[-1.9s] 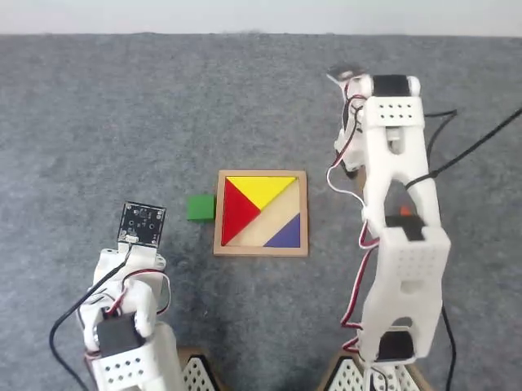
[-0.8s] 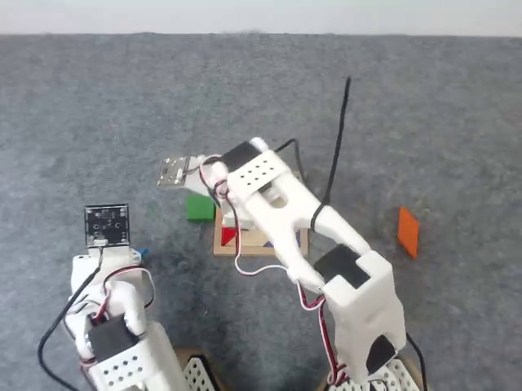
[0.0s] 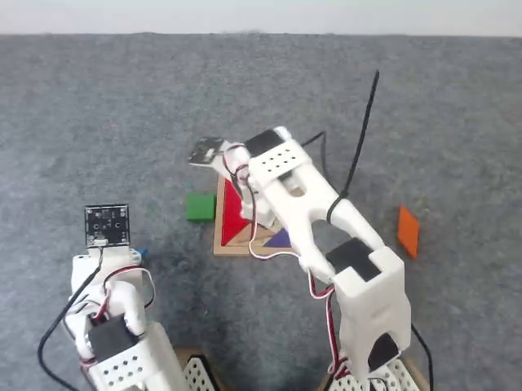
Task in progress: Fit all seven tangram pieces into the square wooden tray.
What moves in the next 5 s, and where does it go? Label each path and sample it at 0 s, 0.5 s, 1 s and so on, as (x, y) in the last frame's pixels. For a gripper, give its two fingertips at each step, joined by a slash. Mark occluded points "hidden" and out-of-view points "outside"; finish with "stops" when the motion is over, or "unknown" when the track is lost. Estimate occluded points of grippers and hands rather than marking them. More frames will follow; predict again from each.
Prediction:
small tan triangle: (248, 235) (242, 240) (237, 244) stops
orange parallelogram: (408, 231) (408, 231) (408, 231) hidden hidden (408, 231) (408, 231) (406, 235) (387, 232) hidden hidden
right gripper: (258, 218)/(263, 209) (248, 231)/(254, 222) (255, 226)/(261, 218) (333, 224)/(345, 216) (376, 222)/(398, 220) (388, 221)/(416, 224) (391, 219)/(420, 225) (393, 220)/(417, 227) (376, 217)/(397, 218) (337, 214)/(357, 210) (293, 215)/(312, 207)

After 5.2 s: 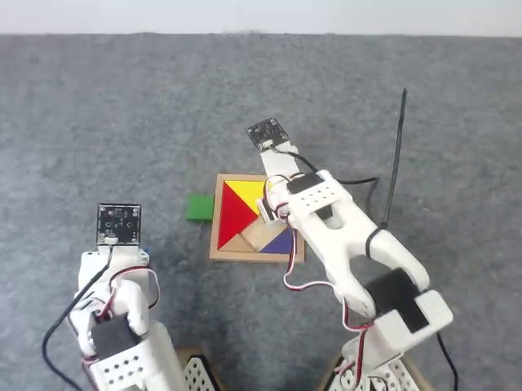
right gripper: (276, 216)/(294, 206) (274, 218)/(292, 207) (279, 221)/(294, 206) (284, 230)/(297, 211) (287, 229)/(298, 209) (291, 228)/(303, 209) (289, 223)/(303, 207) (287, 231)/(298, 213) (286, 238)/(293, 218) (289, 243)/(295, 222) (294, 241)/(304, 220)

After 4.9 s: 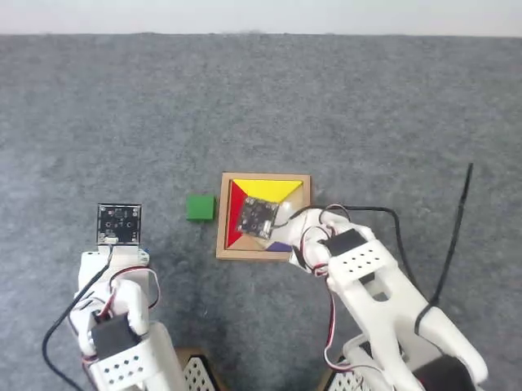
orange parallelogram: hidden (285, 223) (281, 222) (270, 216) (272, 216) (276, 215) (281, 211) (282, 207) (282, 203) stops
right gripper: (297, 243)/(305, 222) (285, 233)/(299, 216) (268, 214)/(286, 204) (259, 205)/(280, 202) (260, 207)/(280, 203) (264, 208)/(284, 201) (272, 211)/(289, 199) (279, 217)/(291, 198) (284, 220)/(293, 197) (289, 219)/(294, 196) (289, 219)/(294, 192)

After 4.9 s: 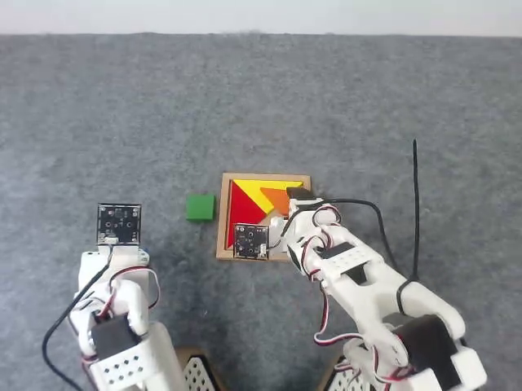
orange parallelogram: (283, 202) (285, 200) (286, 197) (287, 195) (288, 192) (288, 190) (290, 188) (290, 187) (293, 189) (303, 198) (306, 200)
right gripper: (290, 219)/(294, 192) (289, 217)/(294, 192) (288, 215)/(294, 192) (288, 213)/(294, 190) (288, 209)/(295, 185) (288, 204)/(296, 180) (290, 202)/(296, 178) (292, 202)/(297, 178) (294, 205)/(298, 183) (307, 215)/(310, 193) (319, 218)/(325, 192)

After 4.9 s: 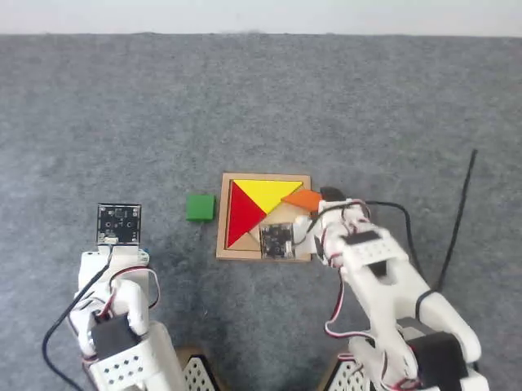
orange parallelogram: (306, 200) (307, 200) (308, 200) hidden hidden hidden (276, 186) (284, 195) (289, 204) (288, 210) hidden
right gripper: (319, 218)/(325, 192) (319, 218)/(324, 193) (318, 218)/(323, 194) (310, 220)/(317, 199) (297, 223)/(307, 205) (284, 222)/(297, 208) (273, 204)/(287, 200) (278, 207)/(293, 205) (281, 210)/(295, 207) (276, 212)/(289, 206) (277, 219)/(285, 211)

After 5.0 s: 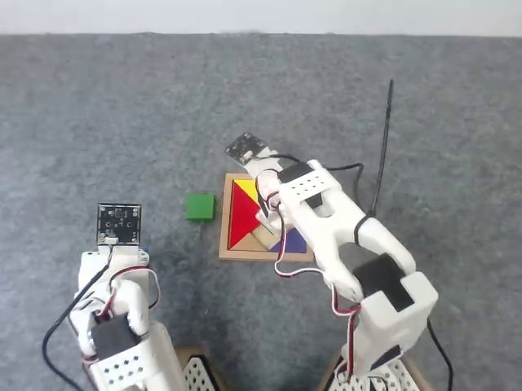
left gripper: (127, 268)/(137, 268) (127, 268)/(137, 268) (127, 268)/(137, 268) (127, 268)/(137, 268) (127, 268)/(137, 268) (129, 267)/(139, 268) (122, 250)/(140, 250) (152, 215)/(189, 217) (173, 202)/(209, 202) (177, 202)/(209, 202) (177, 203)/(208, 203)
right gripper: (277, 219)/(285, 211) (286, 209)/(295, 200) (296, 205)/(305, 198) (295, 207)/(304, 200) (295, 209)/(304, 201) (346, 201)/(357, 195) (353, 210)/(365, 206) stops

